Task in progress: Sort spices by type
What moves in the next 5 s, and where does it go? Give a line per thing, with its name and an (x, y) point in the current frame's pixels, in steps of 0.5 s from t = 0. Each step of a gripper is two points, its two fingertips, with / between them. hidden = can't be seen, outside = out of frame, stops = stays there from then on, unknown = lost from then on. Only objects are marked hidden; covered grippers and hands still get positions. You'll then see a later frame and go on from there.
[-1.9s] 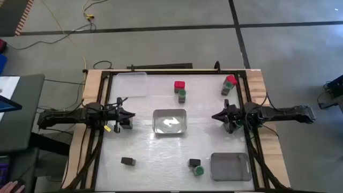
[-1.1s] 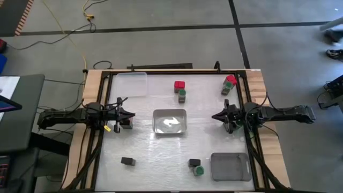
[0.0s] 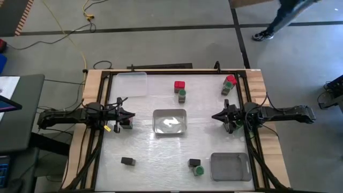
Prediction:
robot's right gripper: (212, 118)/(212, 117) (212, 118)/(212, 117) (212, 118)/(212, 117) (212, 118)/(212, 117) (212, 117)/(212, 117) (212, 119)/(212, 118) (212, 120)/(212, 117) (212, 121)/(211, 112) (212, 121)/(211, 111) (215, 104)/(217, 96) (216, 95)/(222, 90)

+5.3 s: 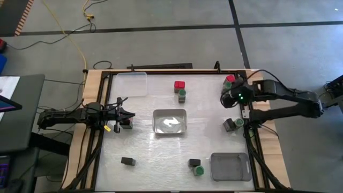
green-lidded spice jar: (236, 125) (236, 125) (236, 125) (236, 125) (236, 125) (236, 125) (236, 125) (232, 122) (228, 119) (231, 132) (237, 158)
black-lidded spice tin: (229, 125) (229, 125) (229, 125) (229, 125) (229, 125) (230, 126) (230, 126) (226, 126) (222, 127) stops
robot's right gripper: (223, 100)/(231, 97) (234, 111)/(243, 108) (236, 121)/(245, 117) (236, 124)/(245, 121) (235, 124)/(244, 121) (235, 126)/(244, 122) (237, 125)/(243, 122) (237, 122)/(244, 119) (232, 115)/(237, 111) (236, 131)/(239, 125) (244, 157)/(243, 148)

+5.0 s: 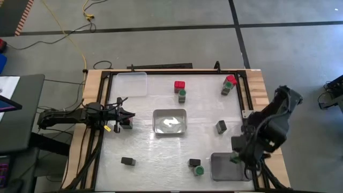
robot's right gripper: (244, 157)/(243, 148) (244, 165)/(242, 156) (242, 163)/(240, 154) (240, 165)/(238, 157) (238, 165)/(236, 155) (239, 164)/(237, 154) (240, 164)/(237, 155) (240, 164)/(237, 155) (240, 164)/(237, 154) (240, 165)/(237, 154) (238, 158)/(238, 146)

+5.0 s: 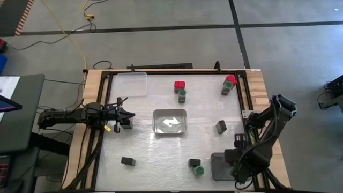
robot's right gripper: (238, 158)/(238, 146) (234, 155)/(234, 144) (216, 137)/(223, 129) (209, 110)/(218, 106) (209, 98)/(217, 95) (193, 86)/(197, 83) (191, 82)/(195, 79) (193, 83)/(198, 78) (192, 83)/(198, 78) (194, 91)/(200, 84) (208, 100)/(216, 94)

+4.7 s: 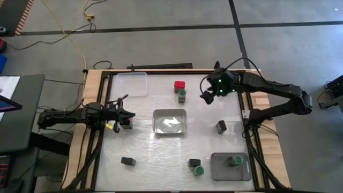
robot's left gripper: (136, 116)/(136, 116) (136, 116)/(136, 116) (135, 107)/(135, 111) (133, 107)/(134, 112) (130, 107)/(132, 114) (132, 115)/(132, 122) (132, 123)/(130, 130) (132, 123)/(131, 130) (128, 121)/(127, 129) (124, 123)/(123, 131) (120, 118)/(121, 125)
robot's right gripper: (200, 96)/(207, 90) (213, 98)/(221, 93) (214, 99)/(222, 93) (214, 98)/(222, 92) stops

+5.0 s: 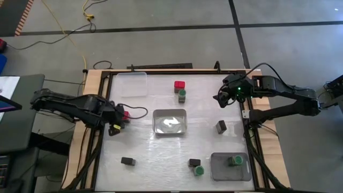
small dark spice container: (120, 124) (120, 124) (120, 124) (120, 124) (121, 124) (125, 118) (131, 96) (135, 82) (136, 80) hidden hidden
robot's left gripper: (120, 118)/(121, 125) (115, 118)/(116, 126) (115, 120)/(116, 127) (115, 121)/(116, 128) (115, 125)/(116, 128) (120, 115)/(121, 119) (126, 93)/(128, 97) (131, 78)/(132, 82) (134, 77)/(134, 80) stops

